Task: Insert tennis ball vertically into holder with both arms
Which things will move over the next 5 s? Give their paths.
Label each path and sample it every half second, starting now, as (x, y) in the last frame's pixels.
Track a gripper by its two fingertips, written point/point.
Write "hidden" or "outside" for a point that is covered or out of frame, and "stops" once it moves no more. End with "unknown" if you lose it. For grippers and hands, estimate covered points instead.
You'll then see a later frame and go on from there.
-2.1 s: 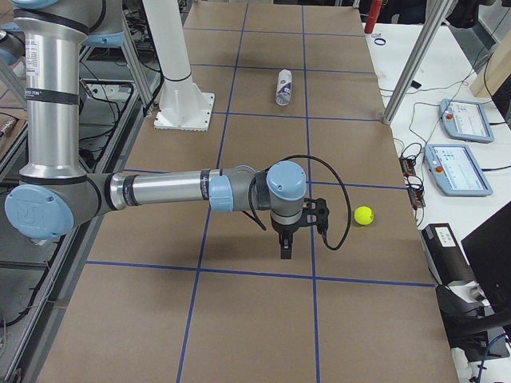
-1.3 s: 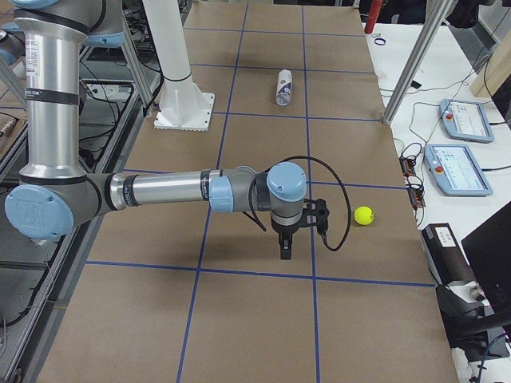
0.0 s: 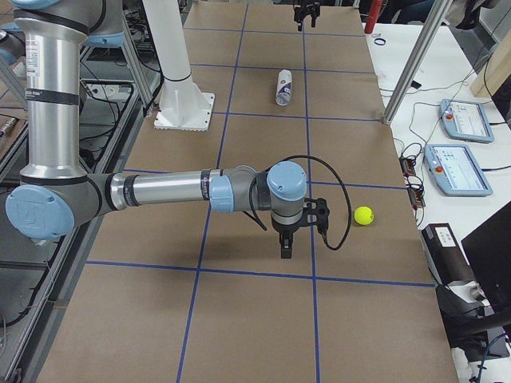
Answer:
robot's left gripper: (312, 25)/(300, 28) (305, 56)/(290, 59) (304, 73)/(286, 74) (298, 84)/(281, 84) (296, 90)/(278, 91) (296, 92)/(279, 92) (295, 94)/(278, 94) (292, 97)/(275, 97) stops
robot's right gripper: (286, 225)/(286, 253) (286, 224)/(287, 252) (286, 224)/(286, 252) (285, 225)/(285, 253) (284, 228)/(284, 257) (284, 231)/(283, 259) (283, 233)/(282, 262) stops

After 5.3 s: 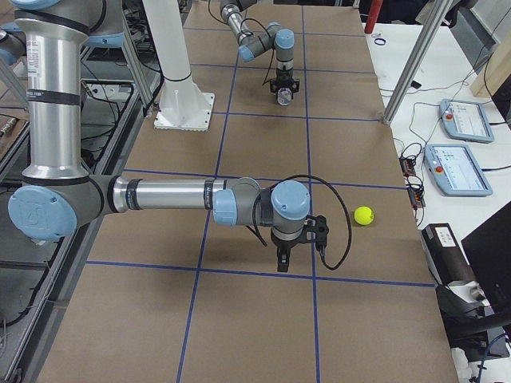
white tennis ball can: (285, 88) (289, 85) (295, 83) (300, 82) (306, 82) (310, 83) (308, 85) (306, 87) (304, 88) (302, 89) (300, 90)
robot's left gripper: (291, 98)/(277, 98) (297, 90)/(283, 91) (305, 82)/(291, 87) (315, 68)/(301, 74) (321, 66)/(310, 71) (323, 64)/(312, 69) (319, 65)/(308, 70) (315, 67)/(304, 71) (314, 67)/(303, 71) (311, 69)/(300, 73) (310, 69)/(299, 73)
robot's right gripper: (283, 236)/(282, 265) (284, 235)/(283, 263) (285, 233)/(285, 261) (287, 231)/(287, 259) stops

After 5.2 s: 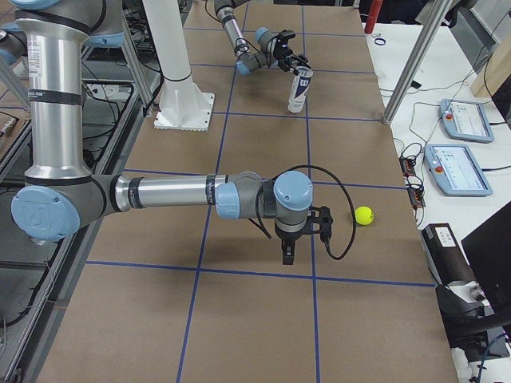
robot's left gripper: (309, 69)/(298, 73) (308, 70)/(297, 74) (307, 71)/(296, 75) (307, 71)/(296, 75) (307, 70)/(294, 75) (307, 69)/(294, 74) (308, 64)/(294, 69) (307, 52)/(291, 56) (305, 47)/(290, 51) stops
robot's right gripper: (288, 230)/(287, 258) (288, 230)/(287, 258) (287, 230)/(287, 258) (287, 231)/(287, 259) (287, 232)/(287, 260) (288, 232)/(287, 260) (288, 231)/(288, 260) (289, 230)/(289, 258) (301, 218)/(304, 245) (299, 203)/(301, 228) (287, 187)/(287, 209)

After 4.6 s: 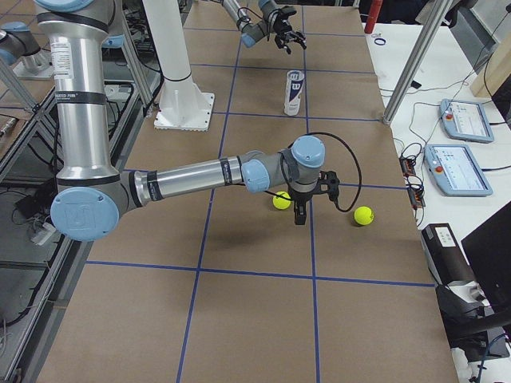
yellow tennis ball: (281, 200) (281, 200) (281, 200) (281, 200) (281, 200) (281, 200) (284, 196) (286, 192) (292, 185) (301, 176) (311, 167)
robot's left gripper: (304, 48)/(290, 53) (304, 49)/(290, 54) (304, 50)/(290, 55) (304, 51)/(290, 56) (304, 51)/(290, 56) (304, 51)/(290, 56) (304, 51)/(290, 56) (304, 52)/(290, 57) (304, 56)/(290, 61) (300, 67)/(287, 72) (292, 77)/(279, 82)
robot's right gripper: (297, 198)/(299, 222) (285, 186)/(286, 207) (281, 185)/(283, 205) (280, 188)/(283, 207) (280, 189)/(284, 208) (281, 191)/(284, 209) (281, 191)/(284, 209) (283, 189)/(286, 202) (298, 173)/(301, 188) (310, 162)/(312, 177) (312, 160)/(315, 175)

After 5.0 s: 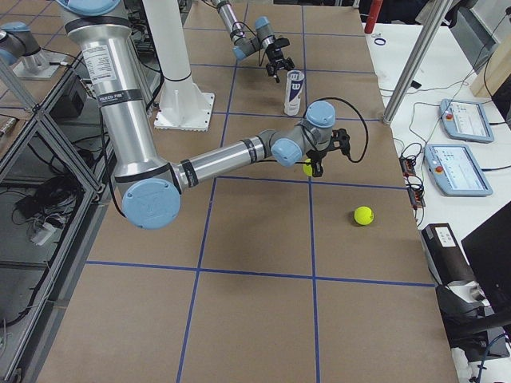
yellow tennis ball: (311, 167) (312, 165) (312, 164) (313, 162) (313, 162) (313, 161) (313, 157) (312, 154) (312, 148) (311, 134) (310, 119)
robot's left gripper: (292, 77)/(279, 82) (292, 85)/(279, 89) (295, 89)/(281, 94) (296, 91)/(282, 96) (296, 93)/(283, 98) (297, 95)/(283, 100) stops
robot's right gripper: (312, 160)/(315, 175) (314, 157)/(317, 172) (314, 156)/(317, 170) (314, 155)/(317, 170) (314, 155)/(317, 170) (314, 155)/(317, 170) (314, 154)/(317, 168) (313, 151)/(316, 165) (313, 142)/(317, 157) (316, 124)/(318, 139) (312, 103)/(314, 118)

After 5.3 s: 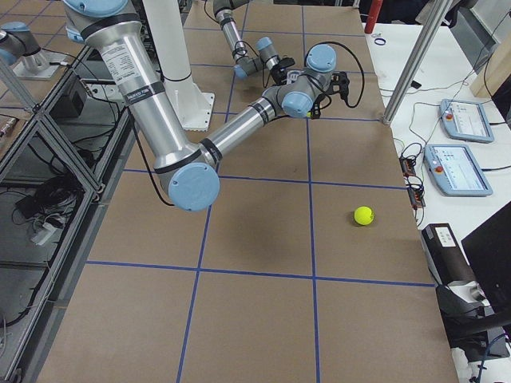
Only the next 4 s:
yellow tennis ball: (310, 110) (306, 85) (303, 62) (301, 64) (300, 66) (300, 67) (300, 68) (299, 72) (297, 75)
robot's right gripper: (310, 91)/(311, 106) (306, 68)/(307, 83) (303, 55)/(303, 69) (302, 57)/(302, 70) (302, 59)/(302, 72) (301, 61)/(301, 74) (301, 62)/(301, 75) (300, 65)/(300, 78) (297, 63)/(297, 80)

